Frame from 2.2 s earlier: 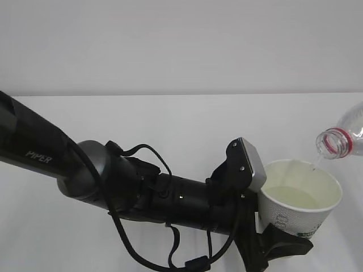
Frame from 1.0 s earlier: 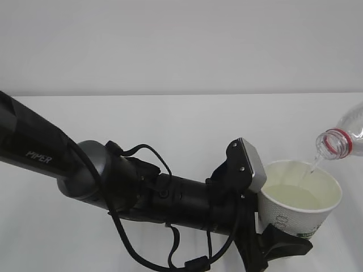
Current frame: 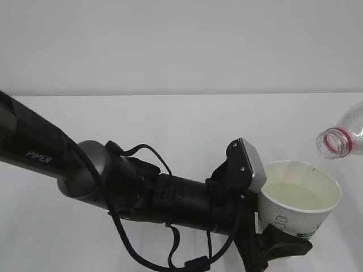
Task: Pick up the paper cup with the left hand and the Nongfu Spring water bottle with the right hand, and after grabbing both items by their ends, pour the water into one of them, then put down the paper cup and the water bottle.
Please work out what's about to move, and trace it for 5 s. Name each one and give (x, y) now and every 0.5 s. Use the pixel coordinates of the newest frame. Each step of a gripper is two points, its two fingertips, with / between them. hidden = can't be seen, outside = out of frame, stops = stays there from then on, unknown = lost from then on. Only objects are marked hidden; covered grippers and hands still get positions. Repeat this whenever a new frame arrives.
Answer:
white paper cup: (296, 206) (296, 206) (296, 206) (296, 206) (296, 206) (296, 206) (296, 206) (296, 205) (296, 202) (296, 199) (296, 199)
clear water bottle with red label: (346, 133) (346, 133) (347, 131) (348, 127) (350, 117) (352, 108) hidden hidden hidden hidden hidden
robot's left gripper: (294, 212)/(309, 244) (293, 212)/(309, 244) (293, 212)/(309, 244) (293, 212)/(309, 244) (293, 212)/(309, 244) (293, 212)/(309, 244) (293, 211)/(309, 243) (293, 211)/(309, 242) (294, 205)/(311, 235) stops

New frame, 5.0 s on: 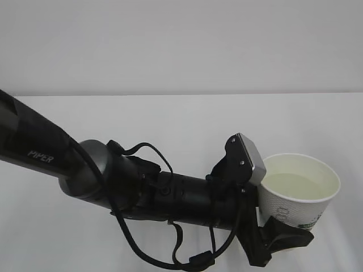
white paper cup: (296, 199) (296, 199) (296, 199) (296, 199) (296, 199) (296, 199) (284, 188) stops
clear water bottle with red label: hidden (360, 161) (358, 157) (357, 153) (352, 147) (348, 145) (346, 144) stops
robot's right gripper: outside outside (354, 138)/outside (345, 143)/outside (330, 147)/(356, 148) (325, 145)/(350, 146) (323, 146)/(352, 146) (321, 146)/(354, 146) (317, 153)/(352, 152) (319, 159)/(354, 158) (322, 160)/(357, 159)

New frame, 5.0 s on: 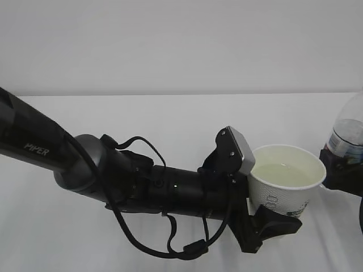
white paper cup: (284, 188) (284, 188) (284, 188) (283, 181) (279, 167) (276, 152) (240, 128) (201, 103) (170, 95) (145, 104) (114, 103)
robot's left gripper: (294, 205)/(311, 235) (294, 205)/(311, 235) (294, 205)/(311, 235) (294, 205)/(312, 235) (298, 198)/(316, 228) (289, 168)/(308, 194) (247, 127)/(264, 146) (203, 106)/(219, 119) (183, 108)/(197, 120) (157, 109)/(172, 119) (129, 113)/(144, 119)
robot's right gripper: (322, 160)/(357, 159) (332, 169)/outside (350, 154)/outside outside outside outside outside stops

